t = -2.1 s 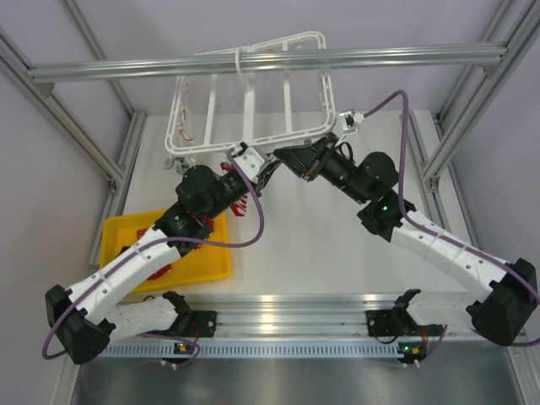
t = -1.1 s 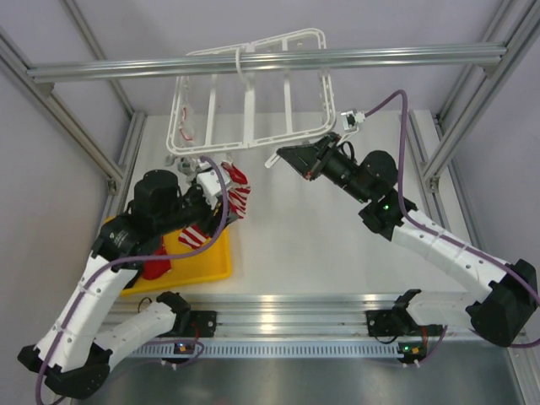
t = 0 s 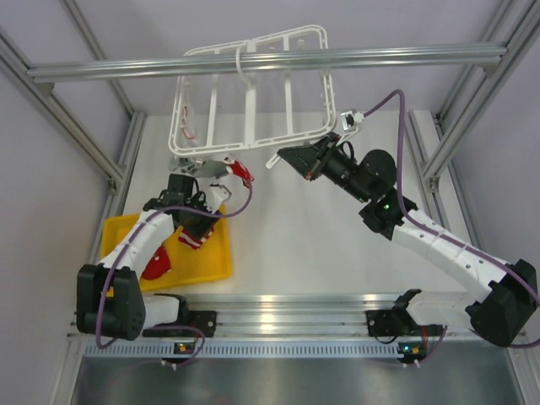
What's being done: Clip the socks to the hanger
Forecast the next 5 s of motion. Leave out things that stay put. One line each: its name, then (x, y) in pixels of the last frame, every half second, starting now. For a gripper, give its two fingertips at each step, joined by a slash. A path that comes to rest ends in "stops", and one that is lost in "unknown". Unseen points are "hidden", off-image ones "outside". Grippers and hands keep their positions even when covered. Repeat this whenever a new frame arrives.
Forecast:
red and white striped sock: (197, 233) (197, 233) (197, 233) (195, 235) (190, 243) (188, 247) (188, 247) (188, 247) (187, 249) (196, 250) (208, 239)
red and white striped sock: (240, 173) (241, 180) (238, 187) (237, 192) (238, 189) (238, 187) (239, 185) (240, 186) (243, 189) (232, 185) (247, 193)
robot's left gripper: (199, 222)/(208, 232) (208, 212)/(208, 222) (205, 224)/(205, 225) (191, 241)/(191, 241) (179, 268)/(177, 274) (189, 238)/(195, 253) (189, 222)/(203, 230) (190, 213)/(207, 220) (201, 226)/(206, 230) (214, 232)/(215, 234) (219, 227)/(220, 229)

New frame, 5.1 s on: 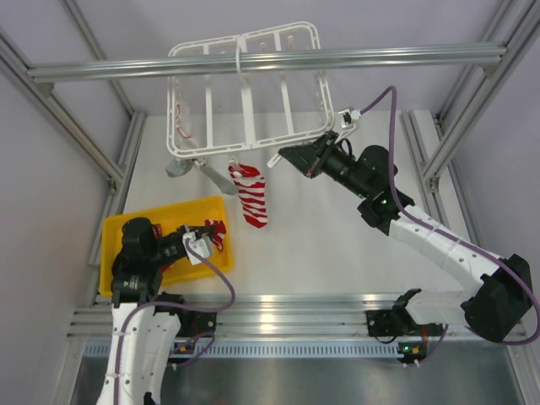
red and white striped sock: (209, 237) (224, 220) (254, 207) (261, 193) (257, 189) (253, 188) (251, 187) stops
red and white striped sock: (250, 194) (226, 183) (232, 185) (234, 183) stops
robot's left gripper: (219, 226)/(220, 228) (229, 208)/(229, 211) (277, 199)/(278, 202) (263, 176)/(264, 178) (264, 179)/(265, 181) (264, 176)/(265, 178) (263, 173)/(264, 175) (264, 173)/(266, 175) stops

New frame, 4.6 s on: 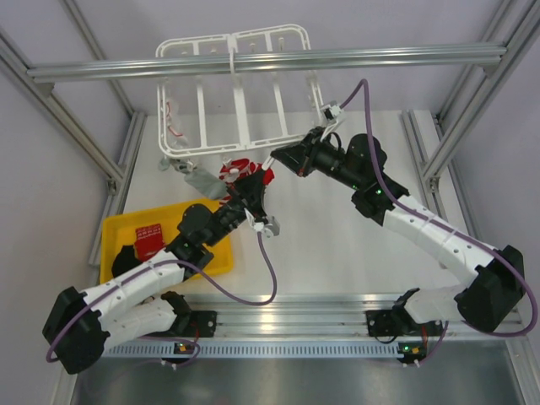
red and white striped sock: (251, 185) (252, 183) (253, 182) (244, 187) (230, 198) (194, 243) (193, 250) stops
white clothes clip: (269, 161) (268, 160) (267, 156) (270, 154) (274, 151) (272, 153) (277, 151) (276, 150) stops
red and white striped sock: (235, 180) (235, 180) (235, 180) (234, 181) (233, 182) (239, 186) (234, 188) (242, 192) (239, 192) (234, 192) (239, 189)
robot's left gripper: (266, 170)/(267, 172) (266, 169)/(267, 171) (266, 167)/(267, 169) (263, 168)/(265, 169) (242, 183)/(243, 185) (194, 222)/(195, 224) (197, 220)/(208, 239) (241, 202)/(253, 228) (263, 164)/(281, 189) (258, 150)/(281, 167) (269, 149)/(272, 151)
robot's right gripper: (272, 153)/(273, 152) (271, 153)/(274, 152) (269, 161)/(272, 159) (269, 166)/(279, 160) (276, 166)/(287, 159) (279, 169)/(293, 160) (283, 168)/(298, 159) (299, 156)/(313, 150) (291, 150)/(303, 144) (288, 149)/(299, 143) (288, 149)/(298, 143)

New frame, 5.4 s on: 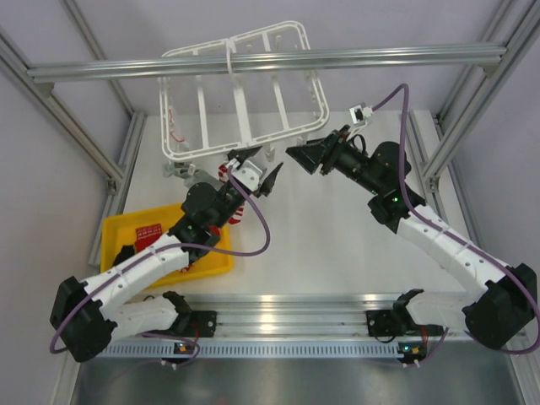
white clip hanger frame: (240, 93) (243, 92) (243, 96) (249, 97) (251, 97) (252, 95) (253, 94) (249, 95) stops
white clothes clip: (269, 153) (272, 150) (273, 153) (276, 158) (277, 160) (277, 160) (278, 159) (271, 162) (272, 158) stops
robot's left gripper: (262, 145)/(281, 161) (269, 150)/(275, 155) (271, 157)/(273, 159) (275, 168)/(277, 169) (275, 171)/(276, 173) (277, 172)/(278, 173) (272, 168)/(284, 183) (269, 160)/(282, 175) (275, 161)/(278, 164) stops
robot's right gripper: (287, 148)/(297, 144) (288, 152)/(298, 147) (288, 169)/(296, 159) (284, 188)/(288, 170) (280, 166)/(283, 155) (278, 163)/(281, 154) (278, 156)/(279, 156) (273, 158)/(273, 158) (272, 161)/(278, 151) (275, 154)/(282, 148) (280, 154)/(289, 149)

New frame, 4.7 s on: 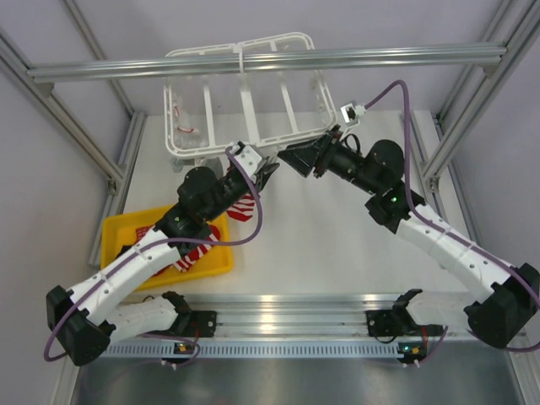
red and white striped sock: (195, 248) (195, 248) (195, 248) (195, 248) (195, 248) (195, 248) (195, 248) (195, 248) (196, 247) (202, 243) (206, 238)
white clothes clip: (273, 157) (272, 157) (273, 157) (275, 157) (277, 158) (280, 159) (283, 157) stops
robot's left gripper: (275, 159)/(278, 162) (276, 159)/(279, 163) (277, 159)/(280, 163) (280, 159)/(283, 162) (278, 162)/(287, 172) (246, 190)/(257, 206) (205, 239)/(212, 251) (194, 233)/(205, 241) (211, 223)/(221, 231) (208, 220)/(208, 220) (212, 206)/(212, 206)
robot's right gripper: (279, 152)/(287, 147) (277, 154)/(286, 148) (275, 154)/(281, 148) (275, 153)/(281, 149) (279, 150)/(280, 149) (284, 148)/(285, 148) (287, 147)/(288, 147) stops

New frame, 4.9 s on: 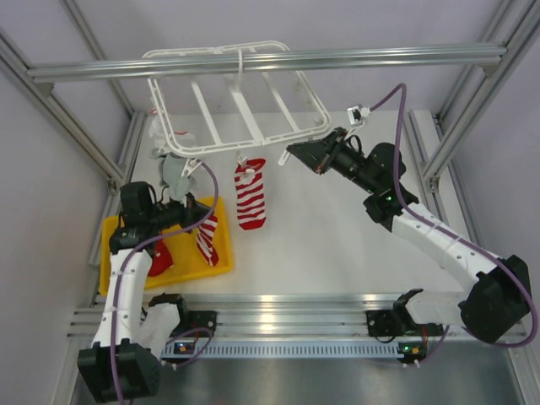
red and white striped sock: (207, 239) (203, 235) (200, 240) (196, 248) (198, 244) (200, 241) (200, 241) (205, 239) (222, 234) (262, 219) (271, 205)
white clip hanger frame: (240, 97) (240, 97) (243, 93) (248, 88) stops
robot's left gripper: (213, 210)/(213, 210) (204, 204)/(204, 204) (196, 225)/(196, 225) (202, 237)/(202, 237) (212, 220)/(215, 223) (202, 214)/(211, 224) (207, 230)/(212, 236) (208, 224)/(208, 224) (218, 219)/(218, 219) (265, 202)/(265, 202) (275, 184)/(275, 184)

